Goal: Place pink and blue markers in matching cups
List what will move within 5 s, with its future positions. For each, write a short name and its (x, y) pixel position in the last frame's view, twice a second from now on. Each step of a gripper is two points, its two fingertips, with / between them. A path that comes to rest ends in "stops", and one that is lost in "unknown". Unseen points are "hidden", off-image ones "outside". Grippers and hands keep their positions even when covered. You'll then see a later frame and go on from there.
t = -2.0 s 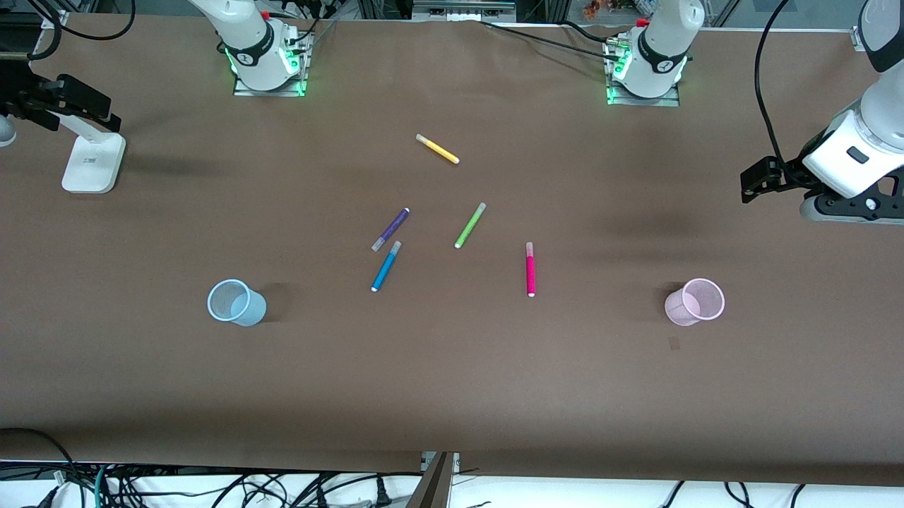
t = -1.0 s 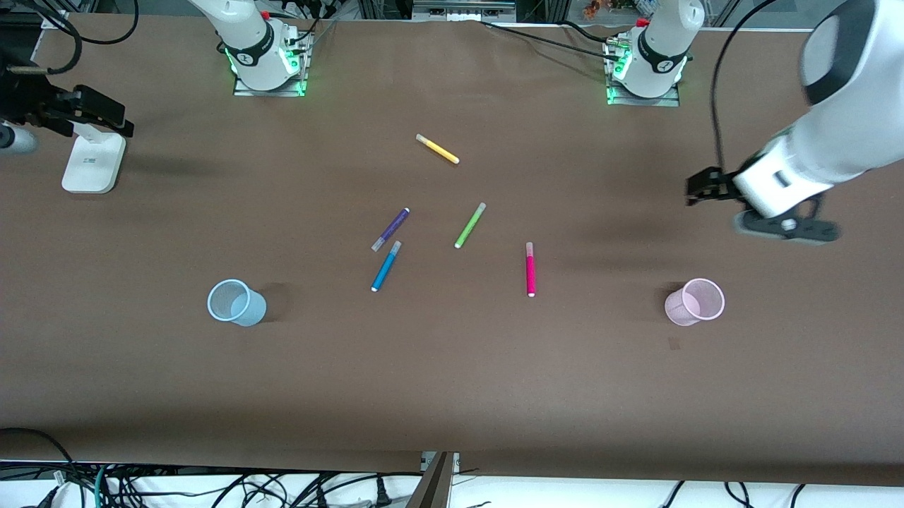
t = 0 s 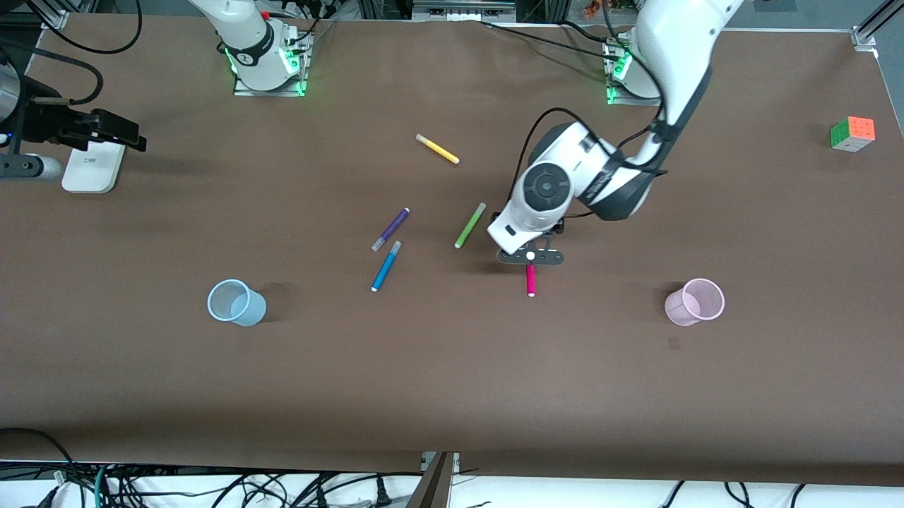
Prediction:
pink marker: (530, 270) (530, 270) (530, 270) (534, 270) (598, 260) (687, 255) (731, 276) (708, 293) (702, 299) stops
robot's left gripper: (504, 229)/(543, 231) (505, 242)/(541, 244) (516, 245)/(538, 247) (529, 245)/(535, 246) (593, 229)/(601, 229) (700, 228)/(708, 231) (759, 246)/(765, 251) (741, 268)/(745, 276) (732, 256)/(753, 288) (749, 227)/(790, 255) (741, 206)/(792, 220)
robot's right gripper: (89, 146)/(142, 146) (104, 158)/(157, 157) (104, 158)/(156, 157) (110, 158)/(154, 158) (144, 162)/(161, 162) (226, 207)/(258, 210) (288, 233)/(315, 239) (343, 244)/(368, 252) (380, 249)/(401, 257) (367, 258)/(387, 268) (370, 266)/(390, 275)

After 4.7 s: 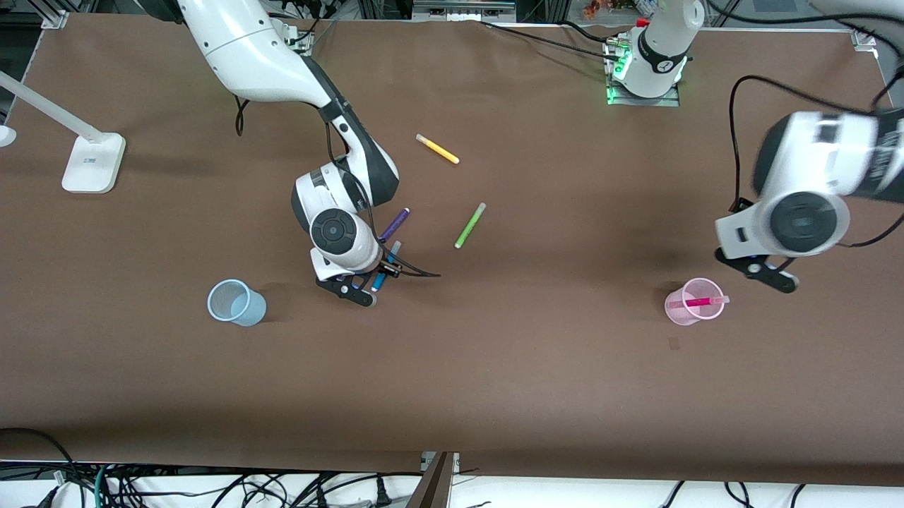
blue marker: (386, 267) (386, 267) (386, 267) (386, 267) (386, 267) (384, 267) (310, 247) (259, 248) (239, 265) (220, 283) (228, 283)
robot's left gripper: (751, 213)/(800, 235) (742, 200)/(796, 208) (776, 191)/(837, 193) (799, 184)/(862, 183) (787, 183)/(846, 183) (758, 174)/(814, 173) (758, 164)/(814, 163) (759, 160)/(816, 159) (748, 156)/(804, 156) stops
robot's right gripper: (367, 262)/(387, 272) (372, 268)/(391, 276) (380, 271)/(385, 273) (380, 271)/(385, 273) (379, 272)/(388, 275) (380, 273)/(386, 275) (308, 252)/(315, 254) (228, 250)/(234, 253) (237, 268)/(240, 272) (221, 288)/(222, 292) (234, 286)/(233, 290)

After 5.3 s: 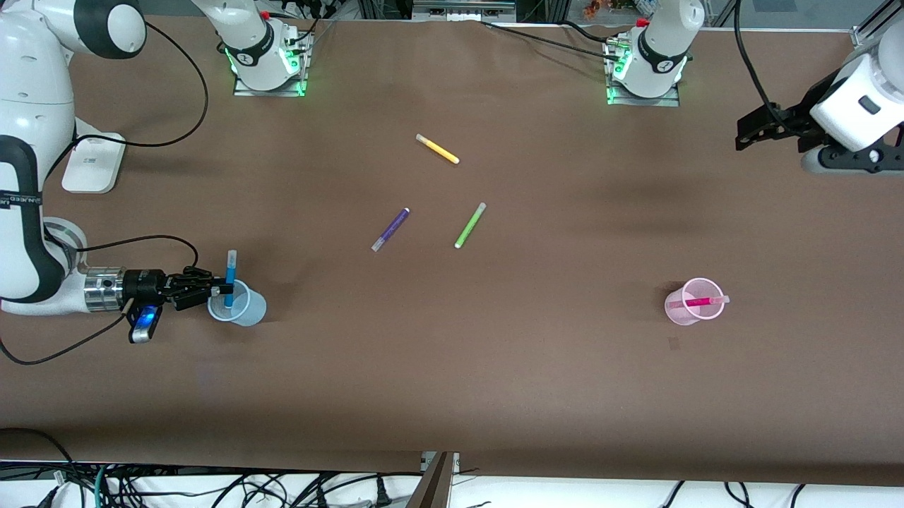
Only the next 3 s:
blue marker: (230, 281) (237, 299) stops
robot's left gripper: (739, 145)/(796, 146) (748, 134)/(808, 135) (720, 153)/(777, 154) (703, 152)/(760, 154) (701, 156)/(758, 158) (699, 164)/(756, 166) (705, 174)/(764, 176)
robot's right gripper: (234, 283)/(233, 287) (234, 279)/(232, 293) (200, 272)/(199, 286) (105, 205)/(126, 210) (50, 147)/(102, 151) (63, 142)/(119, 145) (77, 135)/(135, 136)

